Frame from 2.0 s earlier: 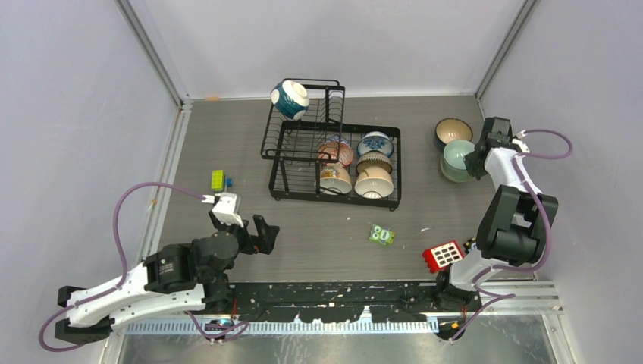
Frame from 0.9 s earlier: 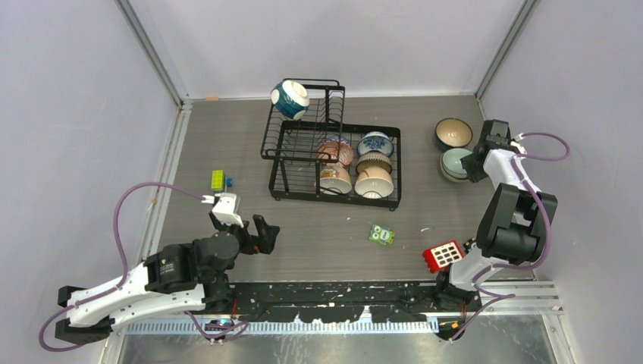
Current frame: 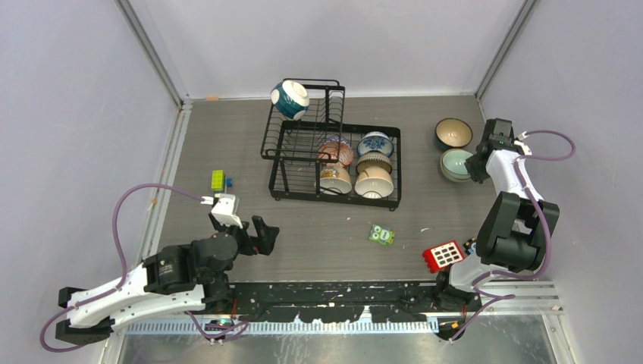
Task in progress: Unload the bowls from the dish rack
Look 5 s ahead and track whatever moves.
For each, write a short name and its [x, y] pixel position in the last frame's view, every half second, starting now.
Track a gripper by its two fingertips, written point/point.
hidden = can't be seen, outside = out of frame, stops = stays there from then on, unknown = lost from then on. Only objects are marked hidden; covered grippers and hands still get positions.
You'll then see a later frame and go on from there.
robot's left gripper: [250, 223]/[279, 228] [250, 223]/[279, 228] [251, 223]/[279, 228] [251, 223]/[279, 228] [246, 220]/[275, 224] [248, 178]/[285, 186] [254, 117]/[283, 107] [247, 92]/[263, 71] [261, 98]/[271, 77] [271, 95]/[277, 78] [275, 95]/[276, 83]
robot's right gripper: [471, 173]/[473, 177] [471, 175]/[473, 177] [471, 176]/[472, 179] [471, 165]/[479, 178] [426, 126]/[442, 134] [376, 186]/[390, 187] stops

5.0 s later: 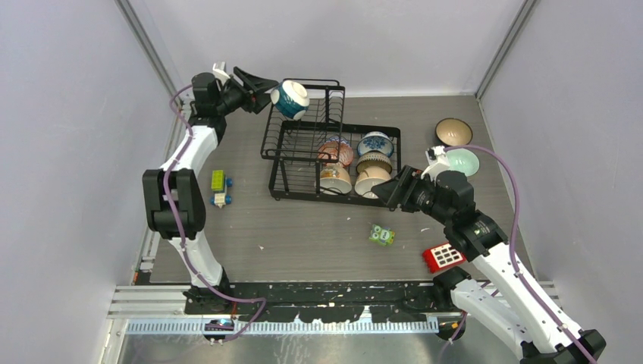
teal bowl with cream interior: [289, 99] [290, 100] [291, 100] [292, 99] [294, 98] [298, 97] [300, 95] [305, 92] [305, 86] [313, 108] [310, 147]
robot's left gripper: [275, 95]/[276, 83] [277, 94]/[277, 83] [279, 93]/[278, 85] [279, 88]/[279, 85] [283, 86]/[282, 84] [290, 84]/[289, 82] [293, 82]/[293, 80] [298, 79]/[298, 77] [299, 72]/[299, 71] [310, 71]/[310, 70] [314, 161]/[315, 162]
robot's right gripper: [373, 188]/[389, 192] [373, 188]/[389, 192] [374, 188]/[390, 191] [374, 188]/[390, 192] [374, 188]/[390, 192] [374, 189]/[390, 193] [375, 189]/[392, 193] [377, 190]/[393, 194] [379, 189]/[396, 193] [393, 179]/[410, 179] [398, 165]/[415, 163]

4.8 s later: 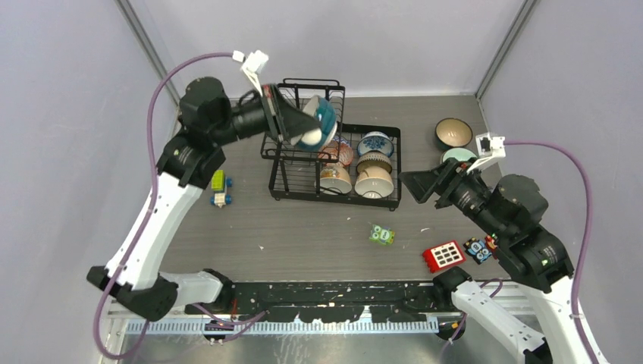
teal bowl with cream interior: [318, 123] [299, 183] [307, 200] [314, 217] [315, 226] [315, 229] [316, 231] [319, 231] [328, 226] [342, 227] [340, 226]
robot's left gripper: [320, 122]/[321, 122] [306, 199]/[307, 201] [314, 233]/[314, 235] [317, 245]/[316, 248] [317, 255]/[316, 258] [317, 257]/[317, 260] [317, 259]/[317, 261] [321, 252]/[320, 266] [307, 216]/[316, 260] [300, 222]/[331, 245] [293, 225]/[330, 225]
robot's right gripper: [400, 172]/[418, 172] [368, 167]/[388, 161] [339, 192]/[360, 182] [336, 204]/[356, 191] [332, 218]/[348, 206] [330, 219]/[340, 212] [329, 219]/[335, 215] [334, 219]/[335, 218] [344, 212]/[345, 211] [363, 215]/[364, 215] [361, 219]/[362, 219]

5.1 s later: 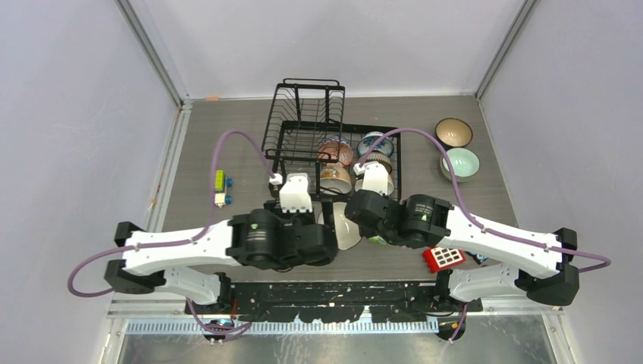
teal bowl with cream interior: [340, 225] [337, 224] [334, 222] [332, 222] [328, 222] [300, 187] [268, 130] [228, 107] [237, 123] stops
robot's left gripper: [294, 224]/[331, 224] [298, 220]/[315, 218] [309, 219]/[315, 219] [310, 221]/[311, 220] [309, 223]/[311, 223] [278, 190]/[279, 190] [251, 129]/[252, 128] [211, 121]/[212, 120] [224, 136]/[225, 135] stops
robot's right gripper: [361, 219]/[362, 218] [356, 217]/[357, 216] [355, 217]/[356, 217] [351, 217]/[355, 216] [335, 216]/[363, 211] [373, 227]/[396, 209] [358, 239]/[378, 219] [355, 247]/[373, 227] [359, 237]/[382, 221] [367, 224]/[391, 211] [369, 220]/[395, 208]

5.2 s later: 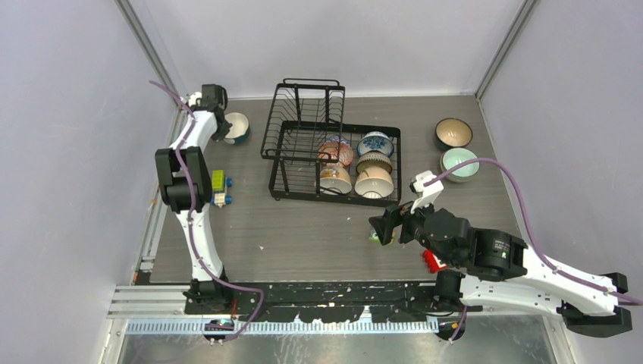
black wire dish rack: [332, 147] [332, 147] [332, 147] [332, 147] [332, 147] [332, 147] [332, 147] [332, 147] [335, 151] [341, 156] [343, 158]
red patterned bowl: [336, 153] [336, 153] [336, 153] [336, 153] [336, 153] [336, 153] [336, 153] [336, 153] [340, 157] [346, 163] [347, 165]
blue and white floral bowl: [375, 146] [375, 146] [375, 146] [375, 146] [375, 146] [375, 146] [375, 146] [375, 146] [380, 153] [387, 163] [389, 166]
brown ribbed bowl: [374, 165] [374, 165] [374, 165] [374, 165] [374, 165] [374, 165] [374, 165] [374, 165] [377, 172] [381, 182] [382, 185]
beige bowl: [374, 183] [374, 183] [374, 183] [374, 183] [374, 183] [374, 183] [374, 183] [374, 183] [375, 190] [376, 200] [376, 203]
robot's left gripper: [221, 138]/[221, 137] [221, 143]/[222, 142] [218, 145]/[226, 138] [205, 129]/[224, 107] [223, 173]/[243, 152] [228, 206]/[250, 187] [239, 218]/[261, 201] [250, 207]/[272, 198] [263, 197]/[285, 193] [271, 178]/[289, 178] [285, 170]/[291, 170]
robot's right gripper: [370, 218]/[396, 207] [375, 217]/[402, 206] [380, 215]/[407, 204] [383, 206]/[411, 196] [392, 172]/[422, 176] [401, 161]/[417, 170] [399, 169]/[411, 176] [401, 175]/[404, 176] [404, 183]/[405, 183] [407, 198]/[408, 199] [407, 202]/[407, 203]

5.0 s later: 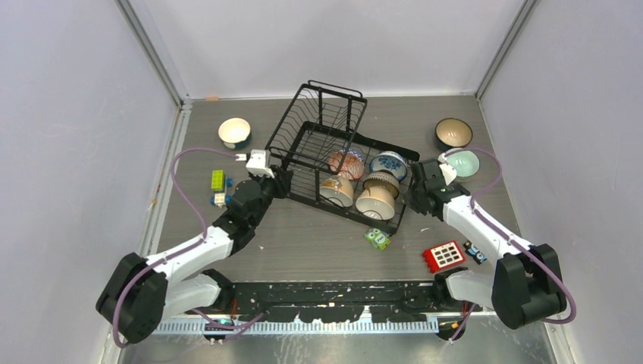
black wire dish rack: [343, 158] [348, 153] [348, 148] [349, 143] stops
red patterned bowl: [347, 165] [353, 158] [352, 153] [352, 147] stops
beige bowl: [376, 203] [374, 199] [368, 195] [361, 190] stops
cream bowl with orange flowers: [337, 191] [337, 182] [333, 175] [330, 168] stops
robot's left gripper: [285, 170]/[291, 170] [289, 153]/[294, 153] [287, 134]/[292, 133] [274, 141]/[292, 138] [254, 159]/[281, 154] [274, 216]/[303, 207] [311, 213]/[334, 196] [326, 216]/[344, 200] [334, 213]/[350, 198] [335, 206]/[345, 197] [336, 197]/[339, 195]
robot's right gripper: [407, 202]/[407, 203] [405, 203]/[405, 203] [395, 200]/[396, 200] [388, 197]/[398, 207] [394, 200]/[414, 211] [407, 197]/[429, 205] [410, 195]/[433, 204] [412, 195]/[434, 203] [411, 198]/[434, 207] stops

